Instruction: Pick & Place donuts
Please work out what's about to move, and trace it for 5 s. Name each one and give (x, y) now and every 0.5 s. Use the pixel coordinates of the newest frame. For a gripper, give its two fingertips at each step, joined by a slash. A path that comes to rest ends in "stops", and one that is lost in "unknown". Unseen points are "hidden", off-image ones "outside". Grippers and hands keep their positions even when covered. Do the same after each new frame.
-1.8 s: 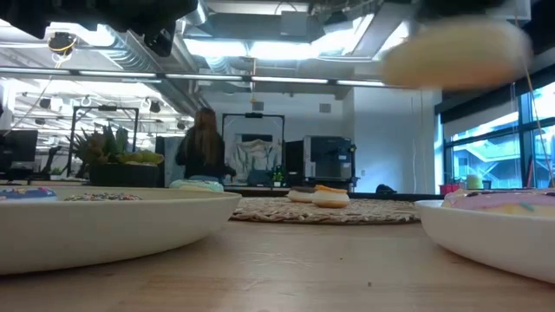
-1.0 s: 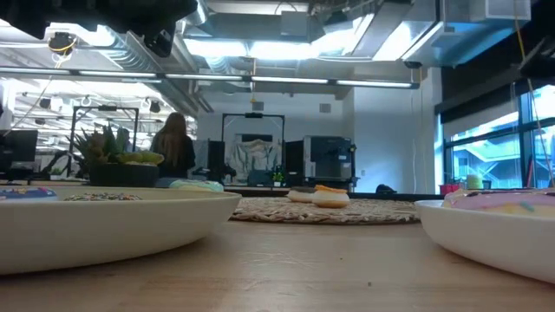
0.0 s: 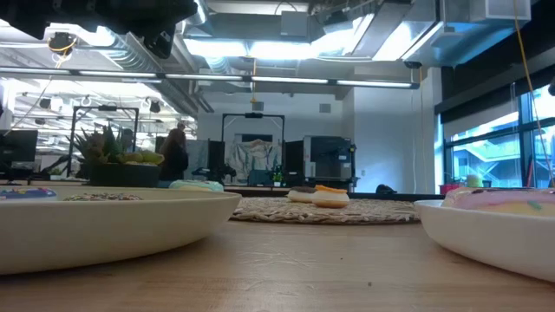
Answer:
pink iced donut: (513, 210) (526, 210) (534, 211) stops
white shallow plate: (526, 237) (536, 237) (543, 237) stops
robot's left gripper: (196, 7)/(193, 2) (196, 6)/(193, 2) (196, 6)/(193, 2) (196, 6)/(193, 2) (191, 0)/outside (205, 3)/outside (233, 1)/outside (287, 22)/(290, 9) (307, 133)/(316, 130) (298, 176)/(307, 174) (292, 188)/(300, 187)
robot's right gripper: outside outside outside outside (487, 93)/(472, 101) (421, 104)/(414, 112) (416, 112)/(410, 118) (408, 115)/(404, 118) stops

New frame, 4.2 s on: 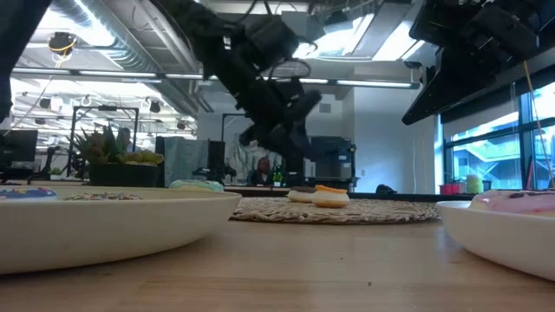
chocolate-topped cream donut: (303, 195) (303, 195) (303, 195) (303, 195) (279, 157) (175, 128) (61, 151) (41, 195) (36, 198) (33, 211) (32, 215)
robot's left gripper: (301, 160)/(311, 157) (297, 176)/(306, 175) (294, 190)/(303, 189) (298, 196)/(301, 195) (281, 155)/(282, 155) (203, 123)/(203, 122) (42, 179)/(41, 178) (63, 196)/(59, 196) (67, 197)/(57, 197) (70, 199)/(45, 200) (67, 208)/(38, 209)

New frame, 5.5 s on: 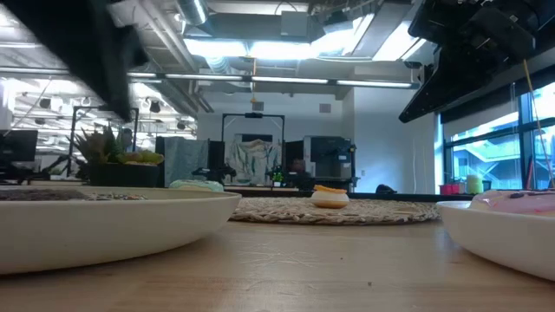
orange-topped cream donut: (330, 197) (330, 197) (330, 197) (329, 197) (328, 198) (330, 199) (332, 201) (332, 202) (328, 200) (322, 200) (320, 201)
robot's left gripper: (131, 123)/(116, 111) (297, 90)/(305, 81) (330, 138)/(341, 133) (325, 185)/(337, 183) (320, 190)/(332, 188) (321, 190)/(333, 188) (330, 193)/(339, 193) (331, 196)/(333, 199) (329, 196)/(329, 198) (320, 198)/(321, 201) (318, 193)/(320, 200)

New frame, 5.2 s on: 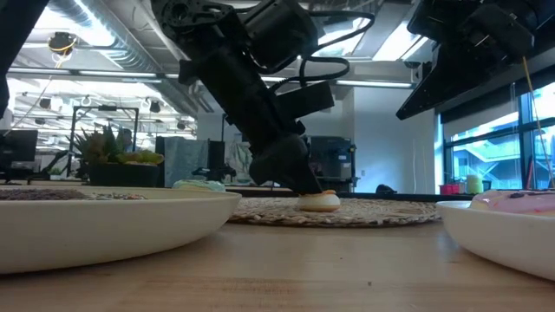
orange-topped cream donut: (319, 201) (320, 201) (319, 160) (194, 108) (81, 115) (58, 151) (52, 164) (52, 166) stops
robot's left gripper: (319, 195)/(320, 201) (322, 197)/(322, 198) (321, 157)/(321, 158) (208, 112)/(207, 112) (103, 97)/(102, 97) (80, 155)/(79, 155) (76, 165)/(73, 165) (79, 164)/(76, 165) (82, 164)/(74, 165) (91, 147)/(78, 148) (148, 49)/(150, 43)
robot's right gripper: (402, 111)/(398, 114) (402, 111)/(398, 114) (402, 111)/(398, 114) (403, 112)/(399, 115) (398, 105)/(394, 109) (396, 103)/(393, 108) (396, 103)/(394, 108) (397, 103)/(394, 108) (397, 103)/(394, 108) (397, 104)/(394, 109) (378, 76)/(376, 84)

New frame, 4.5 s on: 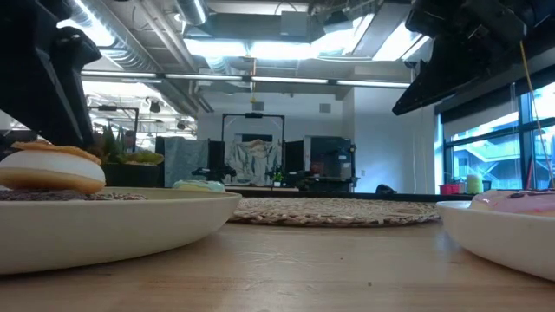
mint-green iced donut: (199, 189) (199, 189) (199, 189) (199, 189) (199, 189) (197, 190) (195, 191) (204, 188) (249, 131) (280, 75) (285, 40)
robot's left gripper: (91, 147)/(78, 148) (148, 49)/(150, 43) (225, 41)/(225, 28) (280, 87)/(281, 79) (222, 163)/(229, 163) (210, 187)/(218, 187) (210, 193)/(218, 194) (220, 187)/(221, 187) (255, 130)/(255, 130) (297, 54)/(297, 54) (300, 21)/(300, 21)
robot's right gripper: (397, 104)/(394, 109) (378, 76)/(376, 84) (346, 24)/(345, 35) (337, 66)/(337, 73) (342, 77)/(342, 82) (342, 89)/(342, 93) (343, 91)/(343, 95) (345, 95)/(346, 99) (348, 94)/(346, 98) (345, 43)/(338, 57) (328, 34)/(326, 52)

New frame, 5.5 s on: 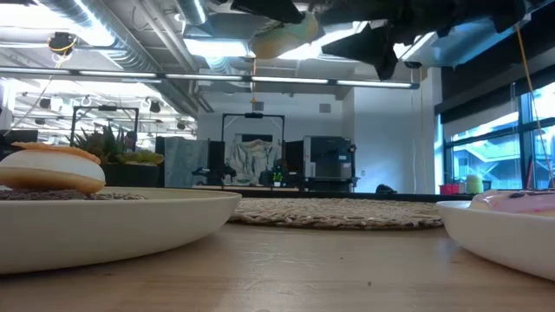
mint-green iced donut: (285, 36) (293, 25) (297, 24) (329, 32) (408, 50) (488, 69) (533, 102) (546, 143) (548, 161) (549, 169) (549, 171)
robot's left gripper: (297, 19)/(297, 19) (307, 6)/(307, 6) (311, 3)/(312, 3) outside outside outside outside outside outside outside outside
robot's right gripper: (320, 18)/(322, 46) (318, 9)/(319, 36) (319, 8)/(319, 14) (320, 13)/(320, 14) outside outside outside outside outside outside outside

